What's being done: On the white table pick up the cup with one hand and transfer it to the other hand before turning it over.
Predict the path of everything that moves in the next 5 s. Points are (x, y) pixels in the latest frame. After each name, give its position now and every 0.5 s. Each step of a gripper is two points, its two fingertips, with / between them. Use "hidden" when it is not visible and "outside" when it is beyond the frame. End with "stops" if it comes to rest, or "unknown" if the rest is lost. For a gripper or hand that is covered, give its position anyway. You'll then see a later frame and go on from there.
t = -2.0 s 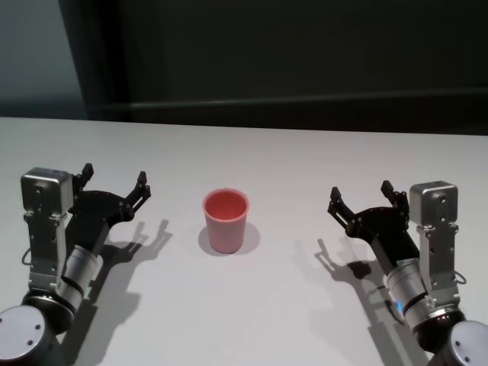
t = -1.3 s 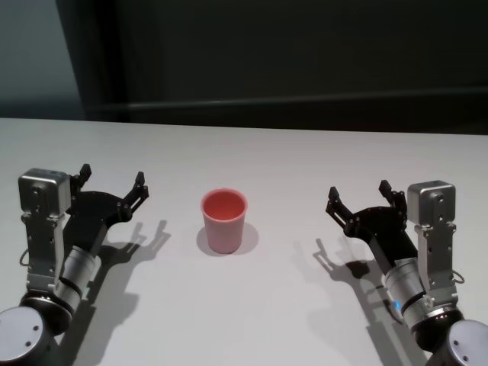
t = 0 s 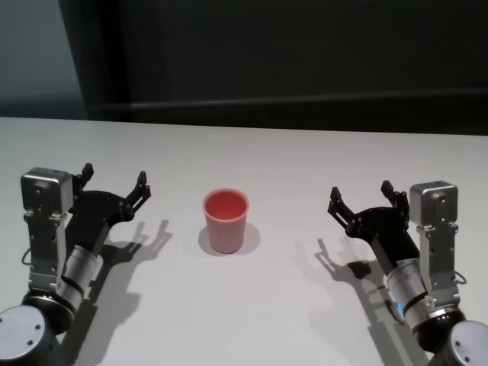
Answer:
robot's left gripper: (89, 167)/(139, 175) (89, 167)/(139, 175) (89, 167)/(139, 175) (89, 167)/(139, 175) (89, 167)/(139, 175) (89, 167)/(139, 175) (89, 166)/(138, 174) (98, 153)/(148, 172) (125, 139)/(167, 176) (150, 135)/(174, 186) (177, 144)/(181, 199)

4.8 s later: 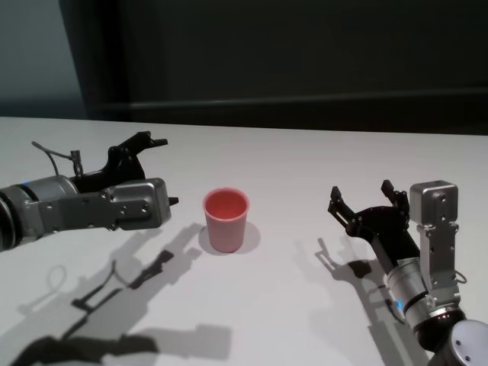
robot's left gripper: (166, 139)/(177, 193) (192, 157)/(184, 210) (206, 173)/(183, 221) (223, 179)/(192, 221) (230, 188)/(195, 225) (231, 198)/(195, 233) (231, 211)/(193, 245) (230, 214)/(192, 247) (231, 210)/(194, 243) stops

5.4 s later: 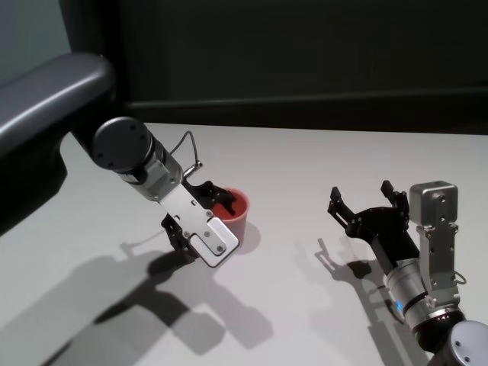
pink cup: (225, 220) (224, 219) (224, 219) (223, 218) (243, 189) (282, 124) (313, 65) (318, 70) (317, 95) (306, 121) (303, 125)
robot's left gripper: (232, 212)/(197, 245) (228, 216)/(202, 241) (221, 222)/(208, 234) (216, 225)/(212, 229) (227, 209)/(224, 211) (271, 136)/(269, 139) (304, 76)/(302, 80) (309, 89)/(307, 93) (311, 115)/(309, 120) (302, 139)/(301, 144) (294, 147)/(294, 152)

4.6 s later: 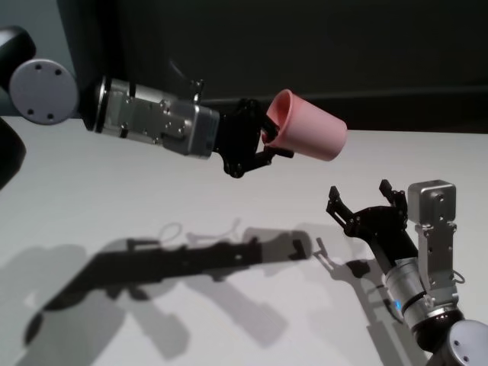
pink cup: (304, 126) (303, 125) (302, 130) (297, 136) (293, 139) (293, 133) stops
robot's left gripper: (300, 143)/(298, 147) (294, 147)/(293, 151) (293, 150)/(292, 155) (289, 159)/(289, 164) (288, 159)/(288, 164) (287, 154)/(286, 159) stops
robot's right gripper: (335, 188)/(383, 183) (335, 188)/(383, 183) (335, 188)/(383, 183) (335, 188)/(383, 183) (335, 188)/(383, 183) (335, 188)/(383, 183) (335, 188)/(383, 183) (335, 188)/(383, 183) (340, 187)/(387, 184) (361, 179)/(404, 184) (385, 165)/(419, 182)

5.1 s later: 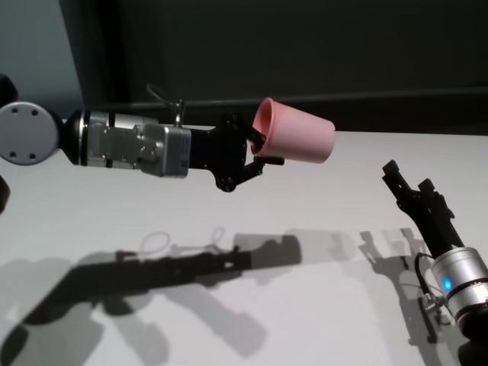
robot's right gripper: (389, 163)/(420, 182) (394, 153)/(408, 181) (390, 145)/(391, 176) (387, 136)/(376, 169) (374, 130)/(357, 164) (351, 128)/(331, 162) (336, 126)/(312, 160) (332, 125)/(307, 159) (329, 124)/(303, 158) (324, 121)/(298, 155) (321, 119)/(295, 152)

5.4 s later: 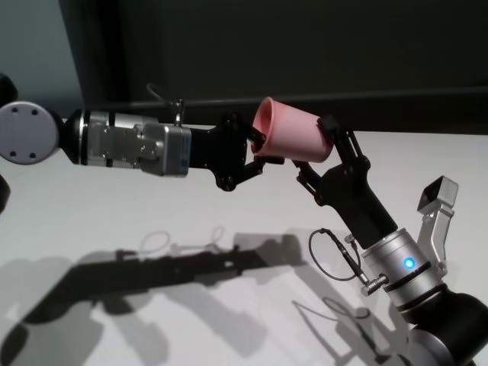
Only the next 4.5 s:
robot's left gripper: (285, 151)/(284, 156) (285, 151)/(284, 156) (285, 151)/(284, 156) (285, 151)/(284, 156) (285, 151)/(284, 156) (288, 145)/(286, 162) (291, 135)/(287, 173) (292, 125)/(285, 182) (291, 123)/(284, 184) (292, 125)/(284, 187)

